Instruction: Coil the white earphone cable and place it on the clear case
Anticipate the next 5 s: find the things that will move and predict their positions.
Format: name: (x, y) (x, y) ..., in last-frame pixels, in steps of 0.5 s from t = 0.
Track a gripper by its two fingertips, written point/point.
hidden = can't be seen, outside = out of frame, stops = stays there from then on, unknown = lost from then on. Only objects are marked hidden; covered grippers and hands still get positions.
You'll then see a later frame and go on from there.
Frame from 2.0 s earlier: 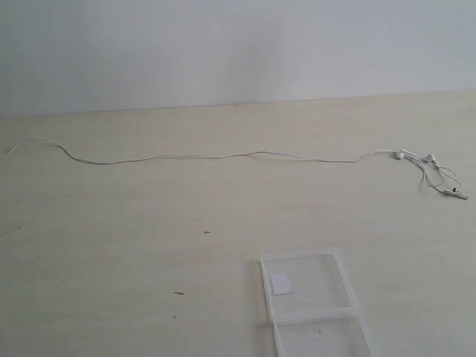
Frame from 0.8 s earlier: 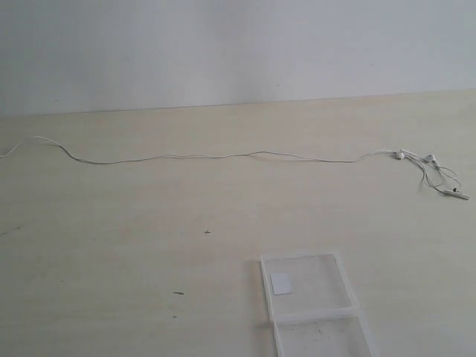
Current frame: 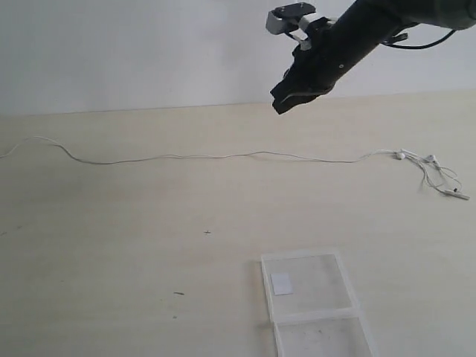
white earphone cable: (249, 156) (249, 156) (249, 156) (249, 157) (249, 156) (249, 156) (252, 154) (261, 143) (270, 132) (294, 129) (328, 131)
robot's right gripper: (276, 110)/(276, 110) (257, 108)/(257, 108) (249, 130)/(261, 122) (255, 152)/(267, 141) (243, 151)/(259, 137) (243, 158)/(258, 142) (253, 159)/(258, 154) (239, 145)/(240, 145) (239, 40)/(240, 39) outside outside

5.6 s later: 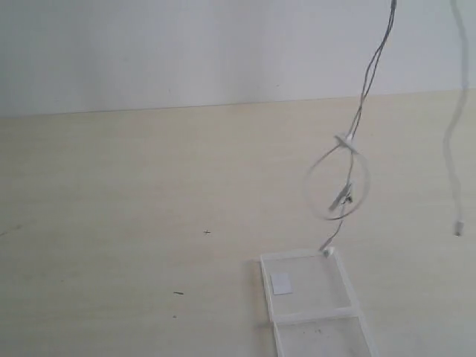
white earphone cable: (368, 134) (335, 122) (320, 129) (319, 149) (336, 130) (329, 131) (315, 138) (286, 142) (257, 146) (247, 148) (262, 147)

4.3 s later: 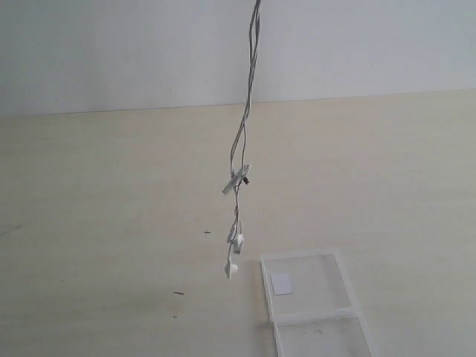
white earphone cable: (240, 149) (256, 148) (272, 146) (288, 145) (257, 170) (257, 149) (266, 156) (254, 164) (257, 156) (259, 149) (252, 154)
robot's left gripper: outside outside outside/(226, 5) (228, 55)/(255, 79) (275, 52)/(307, 68) (279, 54)/(311, 74) (282, 62)/(304, 78) (279, 61)/(300, 76) (279, 62)/(295, 74) (286, 67)/(287, 68) (285, 76)/(285, 77)

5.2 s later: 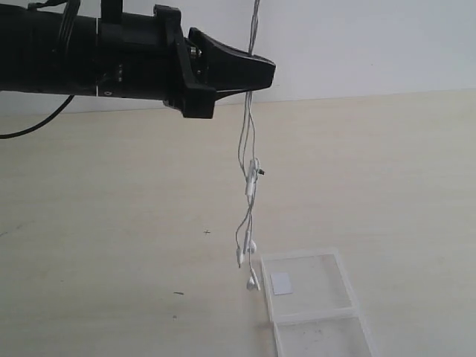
white earphone cable: (249, 156) (236, 147) (229, 137) (245, 121) (274, 106) (238, 133) (219, 138) (212, 143) (216, 143) (220, 131) (213, 114)
robot's left gripper: (274, 74)/(275, 74) (256, 75)/(257, 75) (247, 49)/(248, 50) (244, 46)/(245, 47) (241, 47)/(242, 48) (241, 46)/(242, 47) (236, 28)/(237, 28) (234, 27)/(235, 28) (233, 26)/(234, 26) (222, 6)/(223, 6) outside
robot's right gripper: outside outside outside outside (371, 7)/(377, 7) (355, 8)/(388, 5) outside (334, 25)/(359, 21) (298, 78)/(315, 67) (257, 107)/(274, 88) (231, 126)/(250, 98)

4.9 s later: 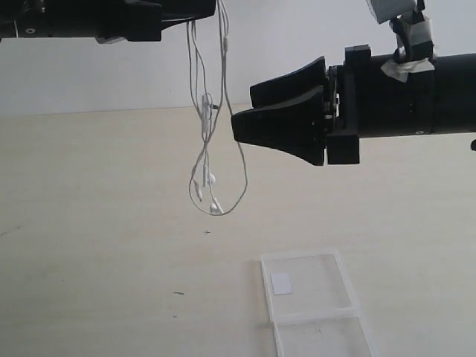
white earphone cable: (213, 114) (212, 115) (217, 122) (216, 119) (221, 111) (220, 112) (223, 121) (209, 113) (214, 126) (241, 182) (254, 170)
robot's left gripper: outside outside outside outside outside outside outside (148, 42)/(149, 42) (125, 73)/(136, 79) (115, 83)/(136, 100) (132, 58)/(136, 64)
robot's right gripper: (230, 126)/(248, 98) (230, 121)/(251, 96) (218, 143)/(235, 121) (192, 148)/(209, 123) (196, 146)/(211, 125) (196, 141)/(205, 128) (206, 141)/(207, 140) (214, 141)/(215, 140) (219, 145)/(220, 144) (229, 168)/(230, 168) (249, 162)/(250, 160)

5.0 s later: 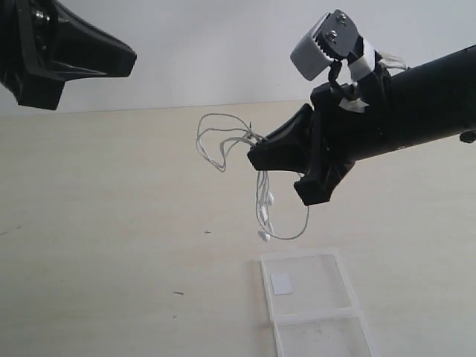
white earphone cable: (254, 170) (258, 187) (250, 187) (249, 175) (245, 147) (238, 122) (232, 100) (231, 88) (236, 82) (246, 92) (292, 130)
robot's left gripper: (132, 58)/(136, 64) (158, 61)/(174, 98) (179, 94)/(192, 127) (192, 129)/(201, 155) (196, 141)/(198, 148) (193, 150)/(193, 151) (193, 149)/(194, 151) (192, 130)/(201, 155) (170, 104)/(188, 137) (160, 84)/(202, 112) (132, 109)/(175, 146)
robot's right gripper: (249, 162)/(250, 160) (253, 181)/(254, 179) (256, 178)/(257, 176) (252, 161)/(252, 160) (251, 123)/(252, 122) (244, 84)/(245, 83) (235, 56)/(236, 55) (236, 48)/(237, 47) (250, 43)/(251, 43) (253, 66)/(254, 65) (301, 114)/(302, 113)

